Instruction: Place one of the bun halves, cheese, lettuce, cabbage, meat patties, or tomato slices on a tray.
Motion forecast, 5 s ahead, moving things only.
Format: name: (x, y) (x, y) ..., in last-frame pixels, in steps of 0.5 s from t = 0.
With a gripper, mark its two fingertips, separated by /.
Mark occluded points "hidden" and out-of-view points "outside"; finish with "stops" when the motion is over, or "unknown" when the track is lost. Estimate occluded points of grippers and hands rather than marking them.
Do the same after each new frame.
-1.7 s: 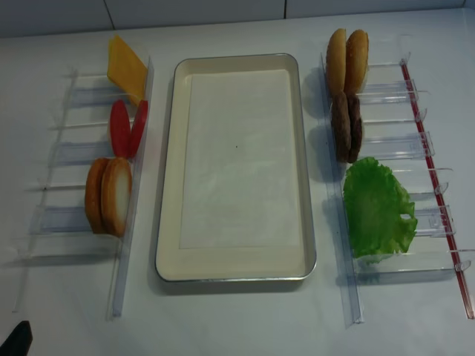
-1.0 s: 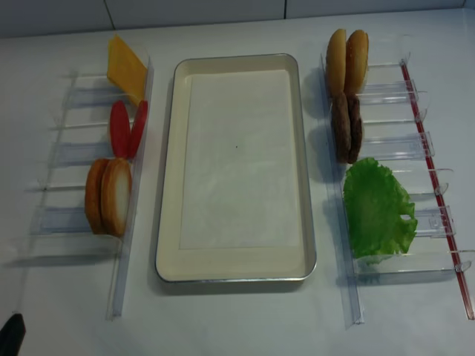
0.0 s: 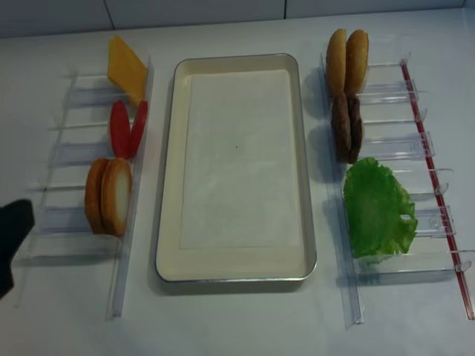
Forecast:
black robot gripper: (30, 203)/(26, 200) (76, 186)/(60, 189) (121, 169)/(94, 178) (134, 168)/(112, 174) (139, 171)/(120, 172) (141, 179)/(122, 177) (139, 184)/(120, 181) (139, 192)/(119, 188) (126, 195)/(107, 191) (119, 194)/(102, 191) (116, 186)/(101, 185)

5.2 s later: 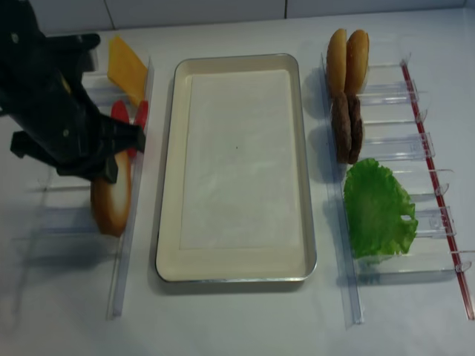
bun half with pale cut face: (116, 188) (131, 163) (198, 148) (234, 160) (248, 169) (246, 176) (244, 184) (242, 193) (240, 202) stops
black robot gripper: (114, 181)/(99, 180) (126, 154)/(112, 158) (190, 141)/(177, 148) (226, 152)/(213, 160) (240, 161)/(227, 168) (239, 168)/(227, 175) (237, 178)/(223, 184) (236, 187)/(220, 194) (235, 197)/(216, 203) (233, 194)/(212, 199) (223, 124)/(202, 124)

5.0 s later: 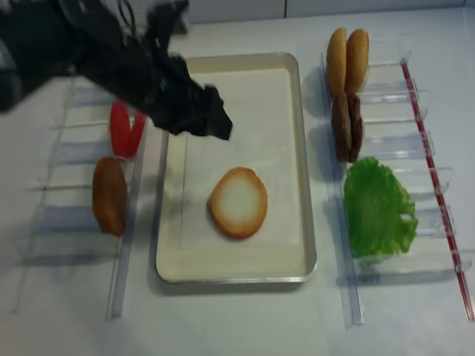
black robot gripper: (229, 132)/(208, 131) (156, 36)/(131, 42) outside outside (37, 355)/(0, 338) (41, 355)/(1, 333) (48, 352)/(2, 325) (54, 350)/(4, 317) (51, 345)/(11, 319) (40, 329)/(35, 327) (38, 327)/(33, 326)

